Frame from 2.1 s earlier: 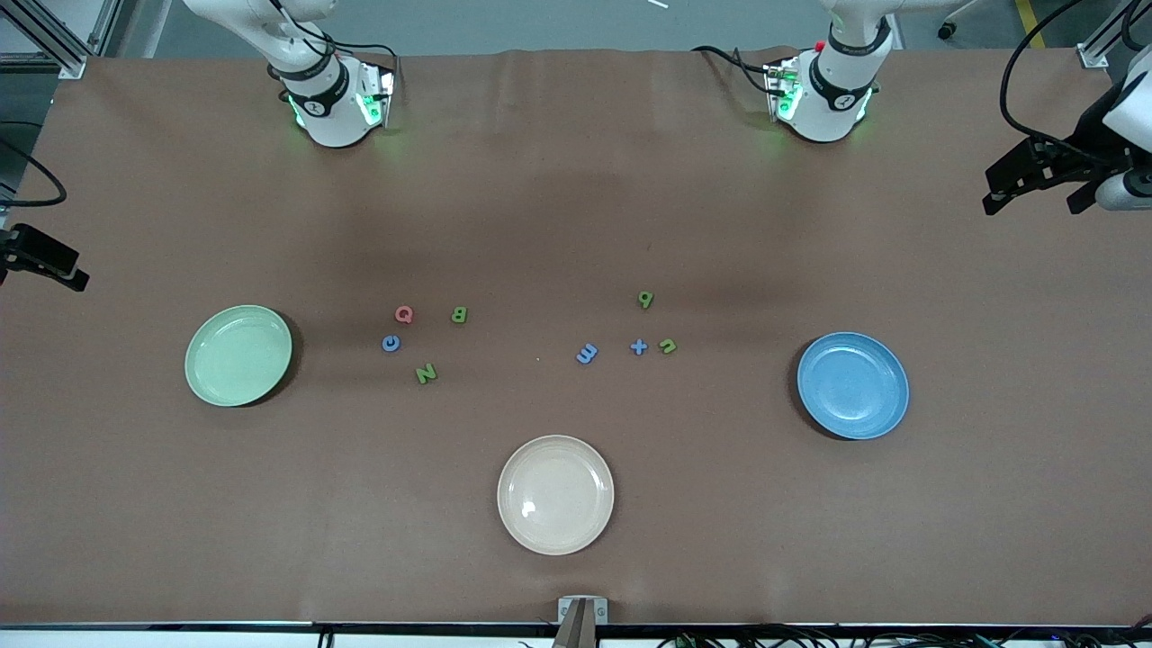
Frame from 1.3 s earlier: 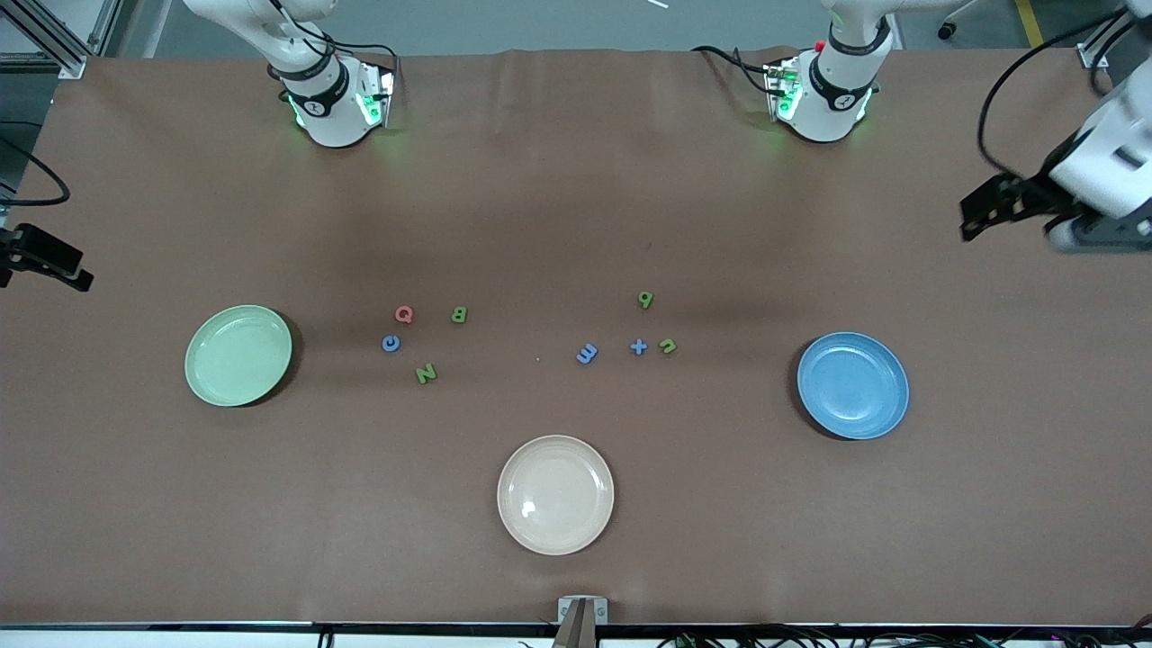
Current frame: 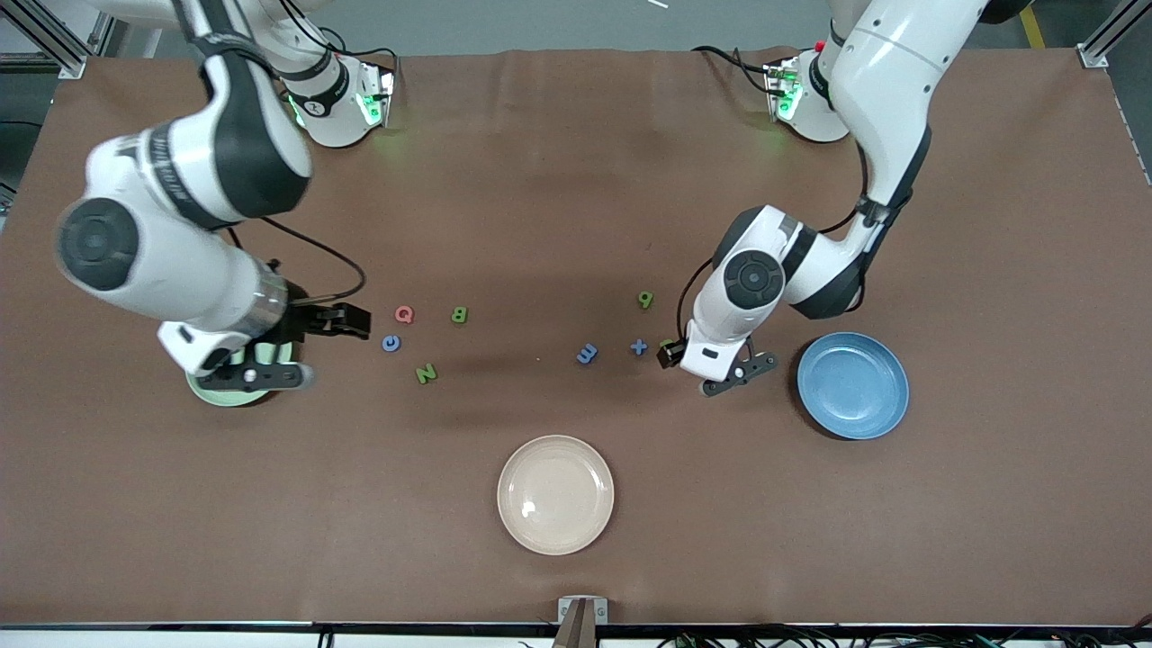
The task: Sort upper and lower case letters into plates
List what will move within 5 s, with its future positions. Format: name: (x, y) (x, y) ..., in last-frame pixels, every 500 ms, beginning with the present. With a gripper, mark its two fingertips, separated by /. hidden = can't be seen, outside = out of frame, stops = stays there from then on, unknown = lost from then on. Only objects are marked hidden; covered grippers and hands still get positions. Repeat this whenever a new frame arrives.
green letter N: (425, 373) (425, 373) (425, 373) (425, 373) (425, 373) (425, 373) (418, 372) (409, 371) hidden (184, 322) (209, 337)
green letter u: (666, 346) hidden hidden hidden hidden hidden hidden (844, 376) stops
robot's left gripper: (672, 362)/(711, 344) (654, 356)/(681, 339) (657, 350)/(676, 337) (668, 353)/(679, 346) (762, 393)/(773, 383) (839, 388)/(847, 377) (836, 386)/(854, 360) (741, 368)/(771, 332) (647, 318)/(675, 290) (636, 311)/(661, 292) (636, 303)/(652, 291)
robot's right gripper: (306, 336)/(365, 332) (361, 358)/(418, 352) (398, 371)/(447, 359) (398, 382)/(444, 367) (402, 378)/(440, 366) (407, 377)/(439, 367) (417, 376)/(433, 371) (405, 369)/(421, 364) (287, 337)/(304, 330) (181, 326)/(198, 319) (206, 340)/(222, 334)

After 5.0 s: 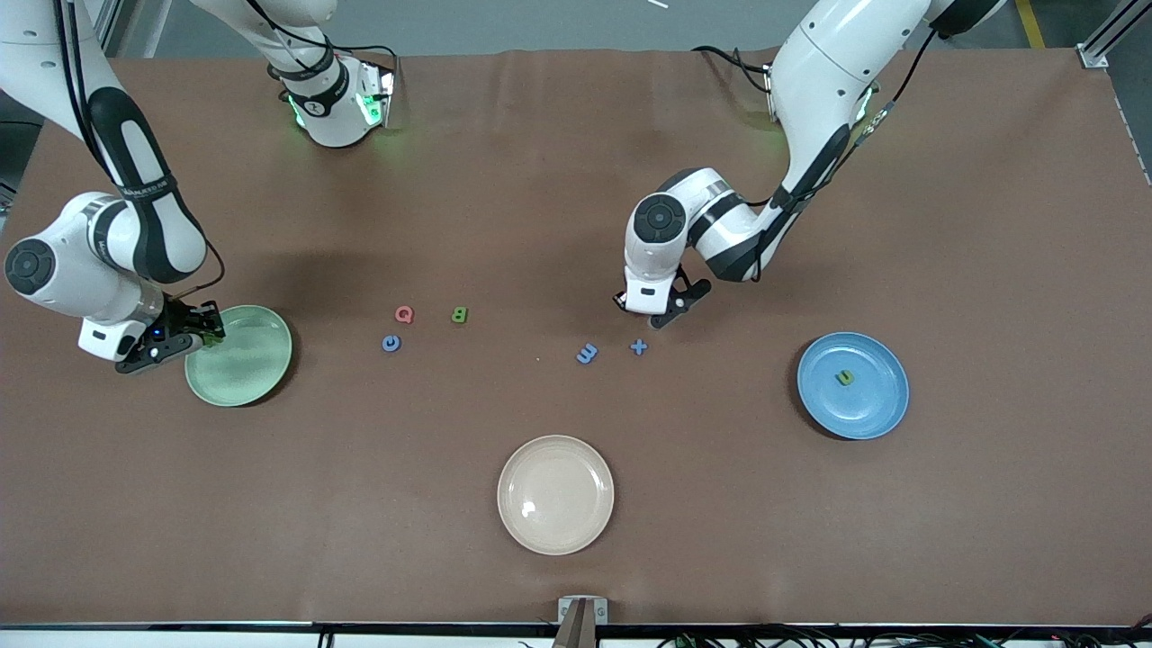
robot's left gripper: (636, 304)/(653, 291) (657, 320)/(667, 311) (752, 369)/(763, 360) (837, 376)/(848, 366) (846, 375)/(867, 357) (780, 376)/(815, 345) (673, 362)/(706, 331) (629, 362)/(654, 336) (635, 368)/(653, 347) stops
robot's right gripper: (206, 340)/(221, 333) (219, 340)/(234, 333) (214, 346)/(248, 331) (239, 336)/(284, 327) (333, 316)/(381, 319) (424, 312)/(469, 320) (436, 317)/(473, 323) (443, 317)/(471, 321) (452, 319)/(466, 321) (448, 315)/(461, 317) (342, 323)/(357, 323)

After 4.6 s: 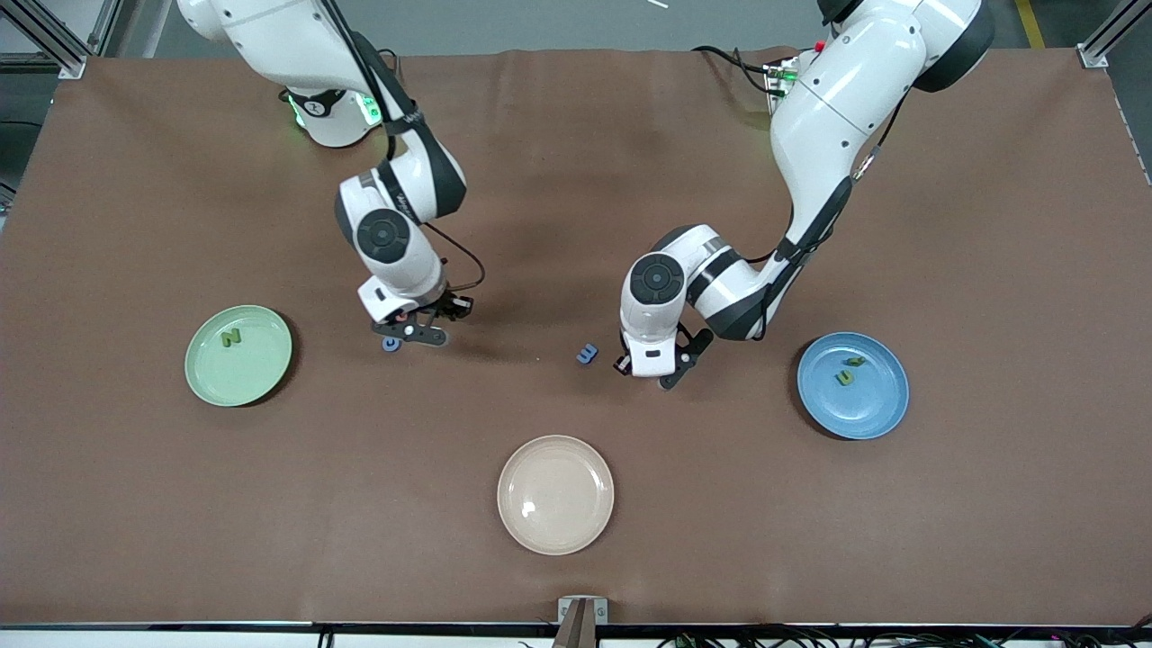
robot's left gripper: (636, 364)/(647, 351) (632, 360)/(643, 347) (630, 354)/(639, 345) (640, 361)/(649, 351) (758, 386)/(767, 375) (853, 383)/(864, 370) (790, 388)/(822, 352) (631, 362)/(662, 332) (588, 365)/(616, 339) (577, 368)/(601, 346) (585, 363)/(598, 350)
robot's right gripper: (441, 314)/(454, 316) (309, 327)/(324, 326) (215, 330)/(229, 327) (238, 332)/(251, 329) (244, 333)/(258, 330) (229, 337)/(271, 325) (271, 341)/(318, 336) (341, 343)/(385, 344) (369, 345)/(411, 346) (378, 348)/(406, 348) (384, 349)/(398, 349)

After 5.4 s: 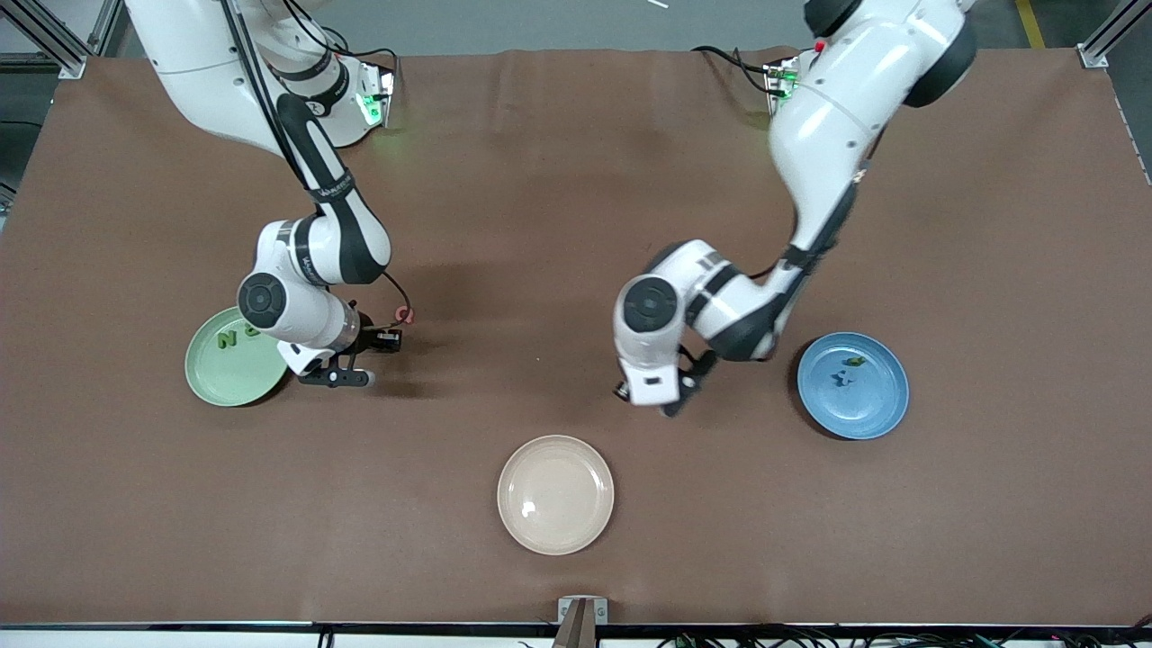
robot's left gripper: (638, 387)/(651, 371) (771, 390)/(785, 375) (846, 379)/(863, 364) (855, 389)/(894, 356) (903, 367)/(961, 334) (981, 330)/(1058, 310) (1002, 263)/(1083, 253) (1001, 233)/(1078, 227) (991, 239)/(1067, 233) (985, 242)/(1061, 237) (996, 249)/(1072, 243)
robot's right gripper: (381, 346)/(396, 346) (300, 342)/(317, 341) (238, 344)/(254, 340) (248, 352)/(264, 349) (260, 353)/(276, 350) (248, 341)/(290, 332) (325, 320)/(372, 321) (368, 319)/(413, 322) (375, 320)/(415, 322) (383, 318)/(414, 320) (391, 318)/(411, 319)

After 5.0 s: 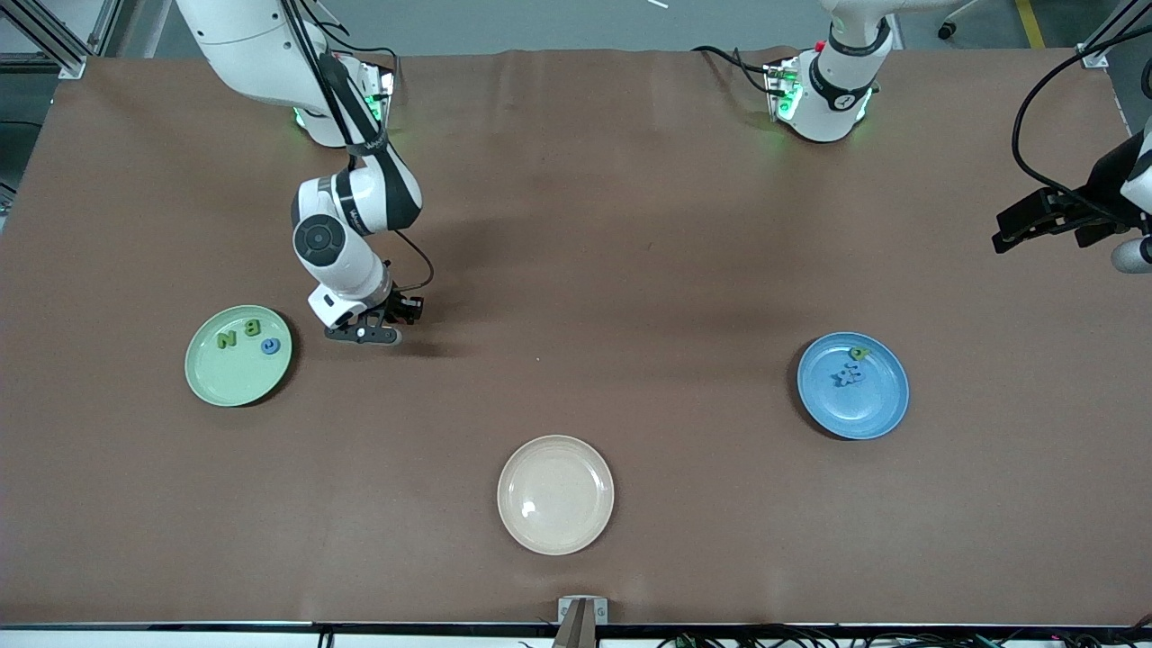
robot's left gripper: (995, 249)/(1071, 243) (992, 252)/(1068, 246) (989, 253)/(1064, 247) (988, 255)/(1063, 249) (988, 257)/(1064, 252) (986, 257)/(1062, 252) (975, 256)/(1050, 252) stops
robot's right gripper: (391, 318)/(411, 319) (394, 318)/(410, 319) (356, 322)/(372, 322) (234, 342)/(252, 339) (217, 360)/(235, 356) (233, 373)/(249, 370) (218, 378)/(260, 368) (233, 362)/(275, 354) (221, 322)/(272, 319) (132, 248)/(199, 243) (82, 222)/(157, 217)

